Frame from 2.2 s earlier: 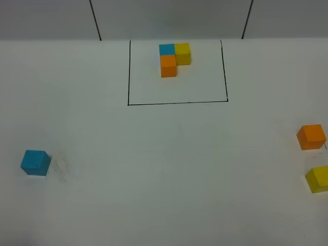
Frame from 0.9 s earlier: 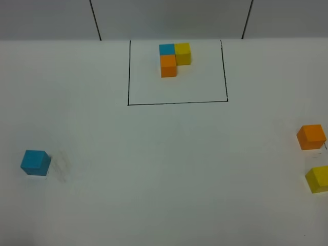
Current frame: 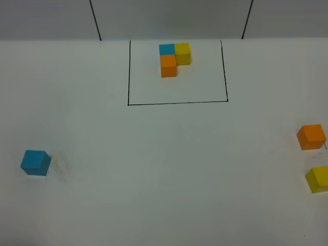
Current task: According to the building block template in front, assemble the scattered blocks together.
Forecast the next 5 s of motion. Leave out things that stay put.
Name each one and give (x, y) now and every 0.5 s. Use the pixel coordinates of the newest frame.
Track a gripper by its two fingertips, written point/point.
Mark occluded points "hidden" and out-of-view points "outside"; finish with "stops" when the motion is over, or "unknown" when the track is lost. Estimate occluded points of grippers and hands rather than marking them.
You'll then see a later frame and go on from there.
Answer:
blue cube: (36, 162) (36, 162) (36, 162) (36, 162) (36, 162) (36, 162) (36, 162) (34, 165) (30, 167) (21, 160) hidden
left gripper: outside outside outside (10, 169)/(0, 170) (28, 166)/(0, 167) (42, 169)/(6, 170) (45, 166)/(15, 166) (44, 166)/(19, 166) (40, 167)/(17, 165) (41, 166)/(18, 152) (50, 177)/(38, 153)

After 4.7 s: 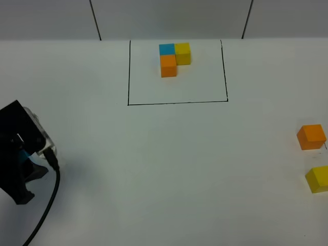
blue cube: (19, 159) hidden hidden (52, 159) hidden hidden hidden (136, 131) (142, 132) (148, 133) (150, 134)
left gripper: (47, 170)/(23, 150) (52, 181)/(49, 155) (50, 178)/(50, 151) (67, 173)/(65, 147) (96, 161)/(95, 136) (126, 147)/(126, 123) (142, 141)/(141, 119) (147, 142)/(146, 120) (153, 143)/(151, 121) (159, 144)/(157, 122) (162, 145)/(159, 122)

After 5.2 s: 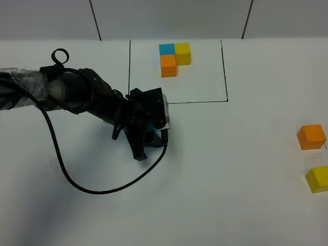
left gripper: (163, 145)/(159, 122) (164, 146)/(159, 117) (164, 147)/(159, 112) (163, 125)/(156, 93) (160, 120)/(140, 104) (151, 122)/(120, 116) (114, 111)/(82, 106) (59, 115)/(26, 114) outside outside outside

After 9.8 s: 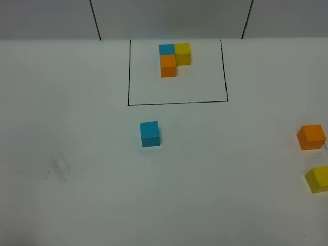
right gripper: outside outside outside outside outside outside outside (319, 187)/(327, 182) (312, 188)/(327, 183) (305, 188)/(327, 182) (304, 189)/(327, 183)

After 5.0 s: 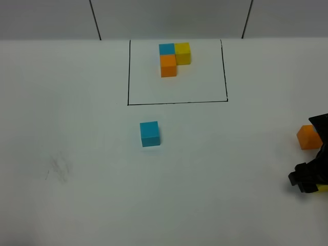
yellow cube: (320, 179) (319, 180) (318, 173) (316, 167) (312, 189) (298, 180) (295, 179) (296, 172) (297, 159) (262, 126) (221, 122)
right gripper: (304, 189)/(327, 183) (309, 188)/(327, 184) (310, 185)/(327, 169) (311, 181)/(327, 155) (313, 205)/(315, 174) (296, 196)/(298, 164) (293, 195)/(295, 163) (293, 188)/(296, 156) (293, 175)/(299, 144) (262, 140)/(263, 112) (223, 135)/(221, 109)

